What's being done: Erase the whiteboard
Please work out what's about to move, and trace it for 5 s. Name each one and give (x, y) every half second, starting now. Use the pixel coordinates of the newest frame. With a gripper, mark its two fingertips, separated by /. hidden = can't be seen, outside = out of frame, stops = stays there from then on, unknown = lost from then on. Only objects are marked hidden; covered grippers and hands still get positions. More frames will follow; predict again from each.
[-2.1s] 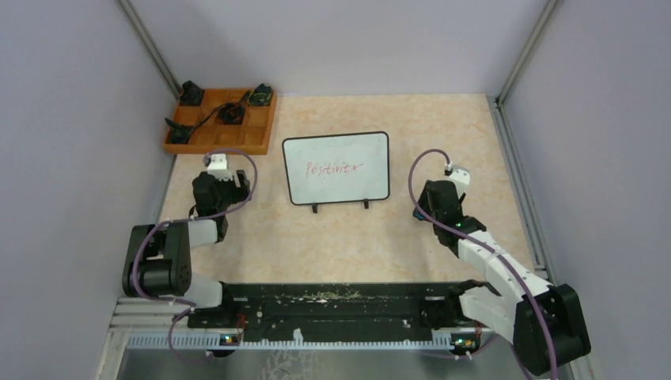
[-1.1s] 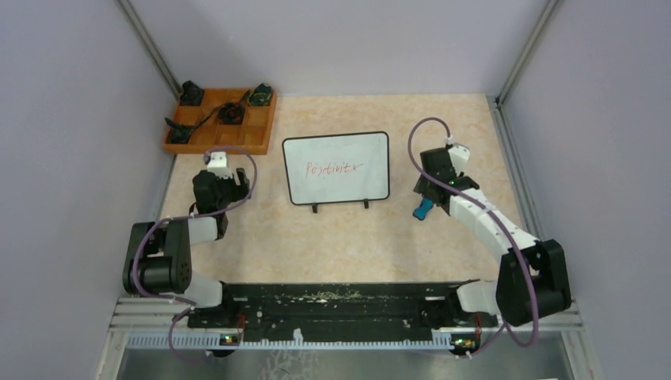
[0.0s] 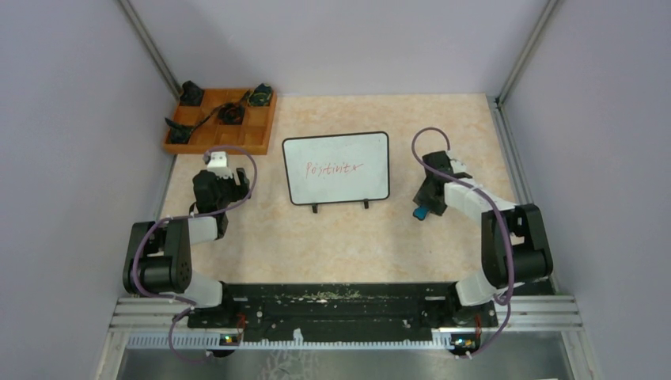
blue bone-shaped eraser: (424, 209) (423, 209) (415, 199) (421, 187) (418, 189) (417, 190) (417, 190) (417, 191) (410, 178) (386, 168) (371, 165)
robot's left gripper: (225, 180)/(247, 179) (225, 181)/(247, 179) (228, 179)/(251, 179) (247, 153)/(261, 159) (263, 150)/(267, 157) (274, 145)/(275, 153) (290, 148)/(290, 155) (295, 154)/(295, 154) stops
robot's right gripper: (421, 204)/(432, 210) (425, 207)/(426, 207) (419, 191)/(420, 191) (422, 186)/(423, 187) (421, 187)/(422, 188) (419, 188)/(420, 189) (420, 189)/(421, 190) (420, 190)/(421, 190) (415, 182)/(416, 182) (379, 165)/(380, 165) (372, 154)/(373, 154)

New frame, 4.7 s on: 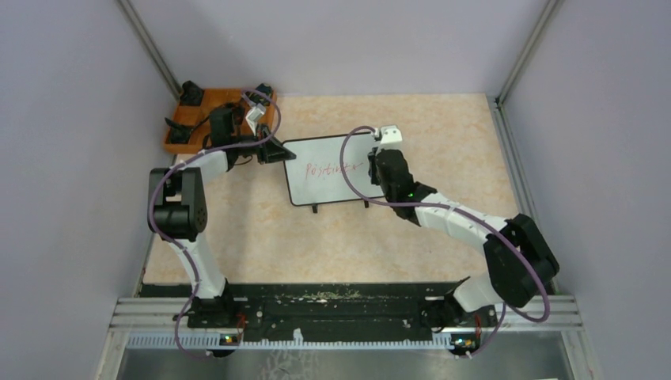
blue bone-shaped eraser: (374, 167) (368, 164) (345, 169) (317, 169) (317, 173) (329, 174) (349, 172) (358, 171) (336, 173) (314, 175) (329, 175)
robot's right gripper: (376, 162)/(377, 161) (371, 154)/(372, 154) (348, 159)/(349, 159) (318, 159)/(319, 159) (314, 160)/(315, 160) (331, 166)/(333, 165) (359, 160)/(360, 160) (371, 158)/(372, 158) (345, 163)/(346, 163) (316, 165)/(317, 164) (316, 166)/(317, 166)

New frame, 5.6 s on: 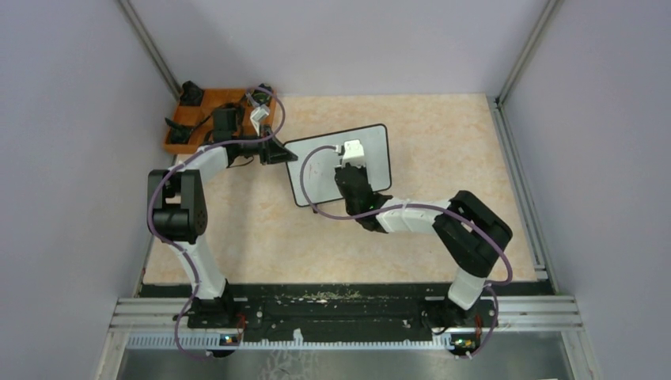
blue bone-shaped eraser: (346, 175) (344, 175) (326, 177) (309, 182) (315, 181) (330, 174) (306, 177) (305, 178) (340, 171) (369, 171) (387, 175)
robot's right gripper: (353, 166)/(354, 166) (361, 166)/(363, 166) (330, 172)/(331, 171) (305, 179)/(306, 178) (309, 179)/(310, 179) (341, 165)/(343, 165) (311, 167)/(312, 167) (306, 171)/(307, 170) (339, 160)/(340, 160) (382, 159)/(383, 159) (393, 175)/(394, 175)

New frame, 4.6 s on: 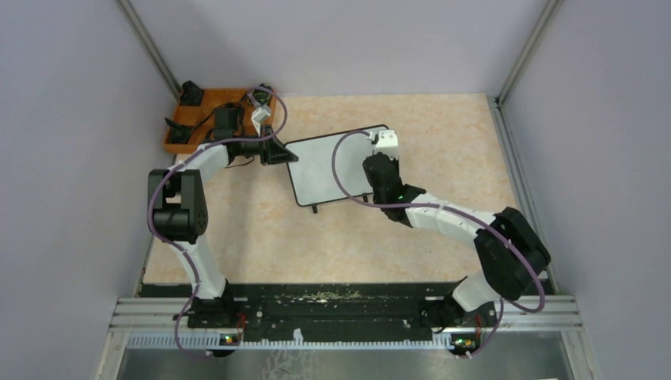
blue bone-shaped eraser: (374, 171) (390, 176) (419, 199) (419, 211) (417, 216) (418, 211) (417, 214) (413, 215) stops
robot's right gripper: (384, 163)/(385, 163) (400, 178)/(401, 178) (423, 194)/(424, 194) (419, 213)/(420, 213) (415, 211)/(424, 212) (417, 205)/(429, 207) stops

